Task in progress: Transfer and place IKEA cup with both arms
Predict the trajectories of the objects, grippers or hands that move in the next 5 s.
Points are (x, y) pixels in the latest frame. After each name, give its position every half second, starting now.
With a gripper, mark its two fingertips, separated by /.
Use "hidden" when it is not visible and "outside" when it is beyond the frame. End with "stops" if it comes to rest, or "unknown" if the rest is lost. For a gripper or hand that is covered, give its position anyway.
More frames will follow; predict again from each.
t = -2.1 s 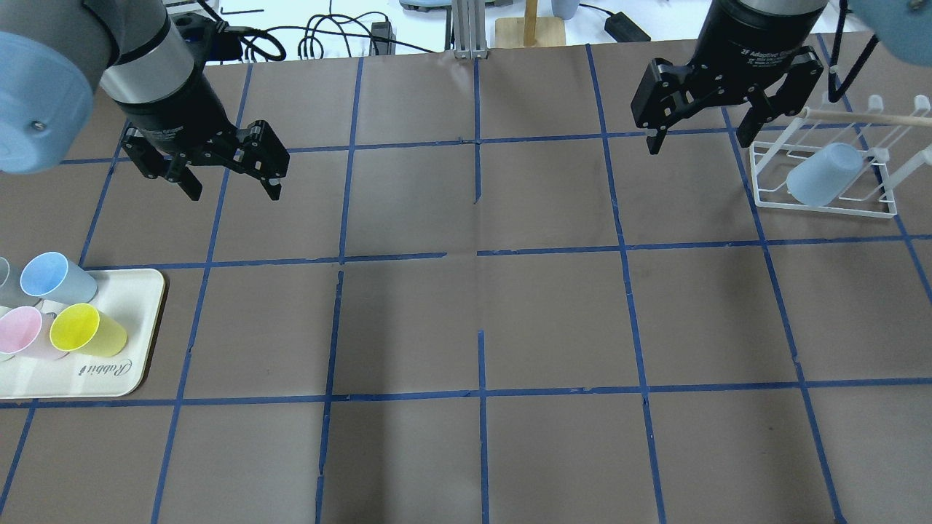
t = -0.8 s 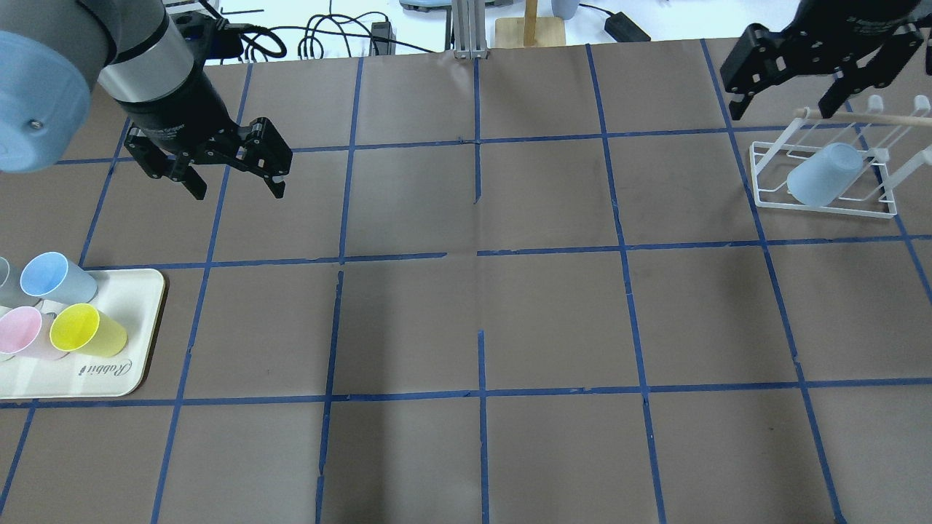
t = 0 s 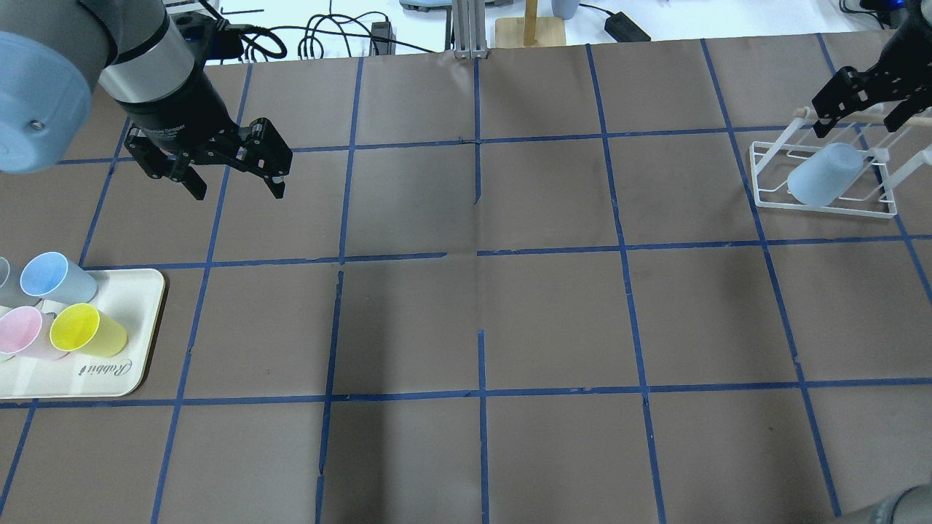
light blue cup: (824, 173) (824, 173) (824, 173) (822, 174) (818, 176) (830, 166) (855, 147) (857, 126) (782, 100) (682, 69) (587, 35)
robot's left gripper: (207, 194)/(278, 193) (202, 192)/(274, 191) (202, 191)/(274, 190) (202, 192)/(275, 191) (201, 193)/(274, 192) (200, 194)/(272, 193) (196, 195)/(269, 193) (209, 189)/(279, 185) (289, 176)/(349, 154) (354, 126)/(390, 66) (408, 81)/outside
robot's right gripper: (824, 129)/(889, 124) (819, 148)/(878, 144) (811, 162)/(868, 158) (808, 165)/(863, 161) (810, 168)/(855, 165) (820, 160)/(862, 157) (851, 140)/(897, 136) (874, 117)/(924, 114) (780, 85)/(812, 97) (678, 49)/(696, 74) (595, 19)/(610, 52)

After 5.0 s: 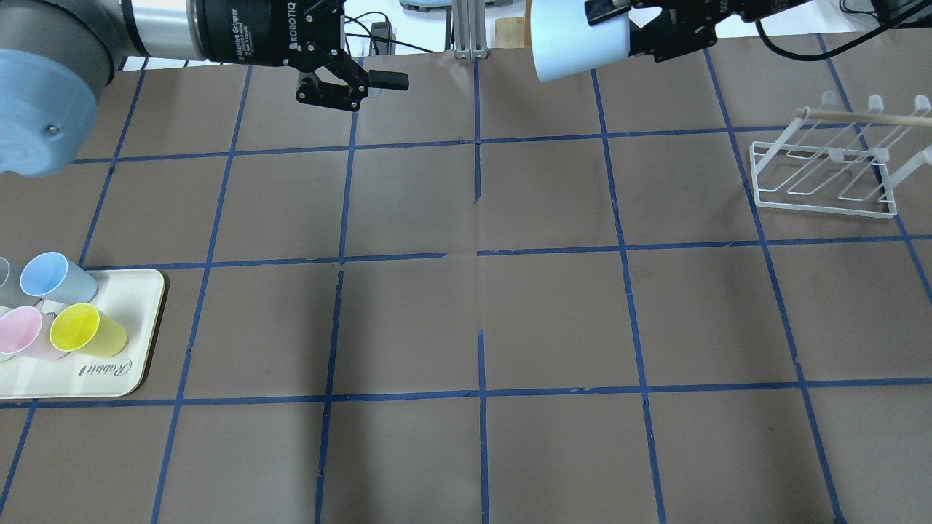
light blue cup: (578, 32) (525, 36) (509, 37) (504, 36) (505, 32) (505, 30) (505, 28) (505, 28) (497, 25) (482, 26) (418, 33)
robot's left gripper: (413, 77)/outside (456, 49)/outside (472, 32)/outside (495, 33)/outside (510, 27)/outside (521, 0)/outside outside outside outside outside outside
robot's right gripper: (588, 17)/(603, 51) (533, 19)/(552, 54) (517, 20)/(538, 53) (515, 17)/(536, 51) (515, 14)/(537, 47) (518, 8)/(540, 41) (518, 7)/(540, 40) (518, 5)/(540, 39) outside/(554, 40) (576, 32)/(614, 59) (704, 85)/(766, 85)

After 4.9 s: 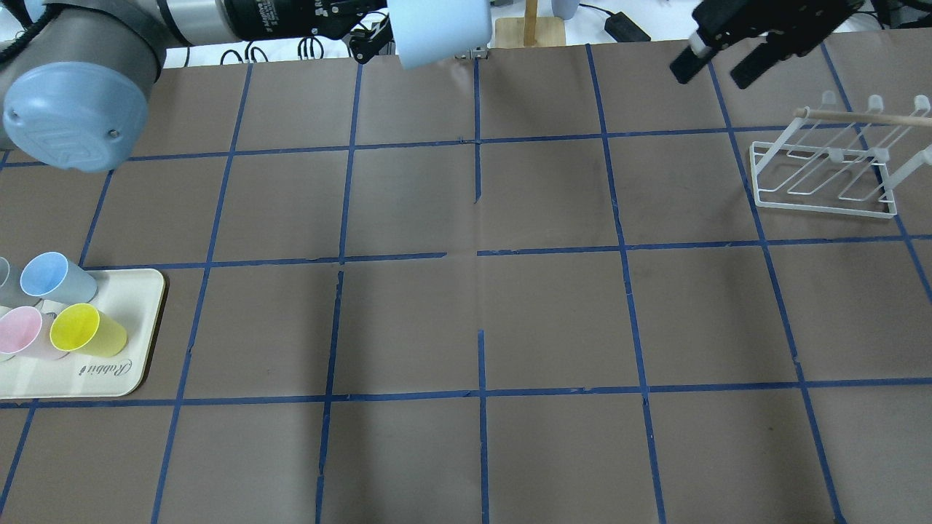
light blue cup: (440, 23) (323, 74) (228, 159) (122, 221) (88, 243) (93, 260) (100, 268) (107, 276) stops
robot's left gripper: outside (334, 41)/(334, 39) (261, 149)/(263, 148) (146, 221)/(148, 221) (116, 241)/(117, 241) (119, 265)/(120, 265) (124, 275)/(126, 275) (110, 276)/(137, 278) (80, 245)/(129, 249) (97, 176)/(154, 181) (176, 159)/(242, 163)
robot's right gripper: (678, 76)/(734, 82) (731, 104)/(809, 105) (658, 131)/(736, 135) (639, 136)/(715, 141) stops

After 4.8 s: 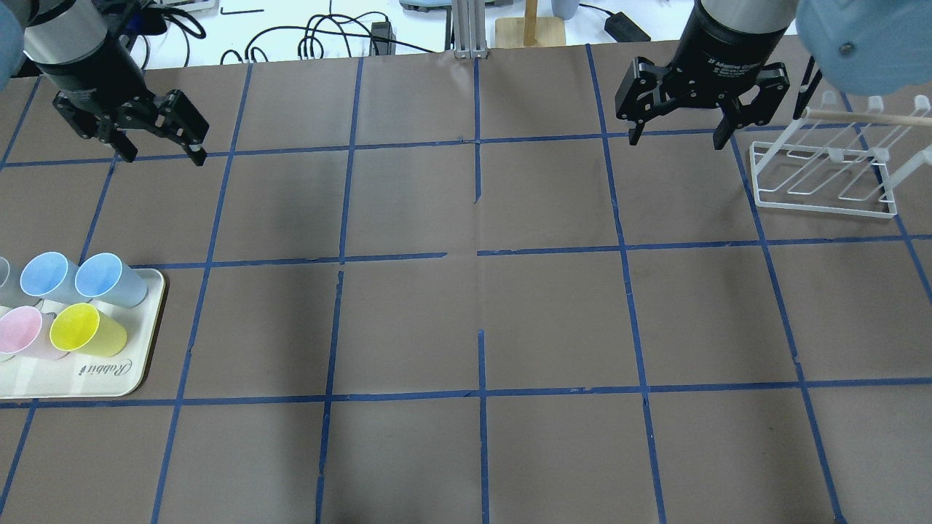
robot's left gripper: (136, 159)/(199, 162) (203, 172)/(271, 176) (208, 181)/(278, 183) (204, 188)/(276, 191) stops

